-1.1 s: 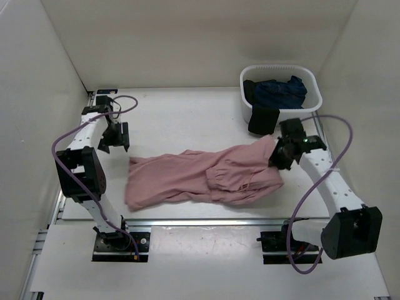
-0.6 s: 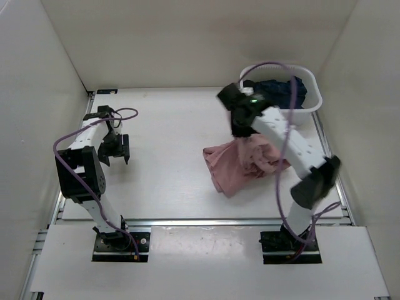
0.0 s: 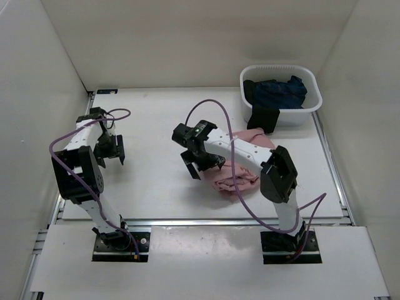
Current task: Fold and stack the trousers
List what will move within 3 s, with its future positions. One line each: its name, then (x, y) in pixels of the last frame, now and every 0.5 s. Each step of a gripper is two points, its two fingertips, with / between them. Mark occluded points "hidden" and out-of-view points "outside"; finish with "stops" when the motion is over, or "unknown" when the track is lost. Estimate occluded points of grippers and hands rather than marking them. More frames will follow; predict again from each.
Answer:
pink trousers: (239, 164) (230, 166) (206, 165) (203, 164) (204, 168) stops
robot's right gripper: (201, 177)/(219, 168) (233, 183)/(233, 183) (189, 173)/(189, 173) (191, 176)/(191, 176) (188, 184)/(202, 177) (241, 131)/(261, 137) (297, 142)/(320, 155)

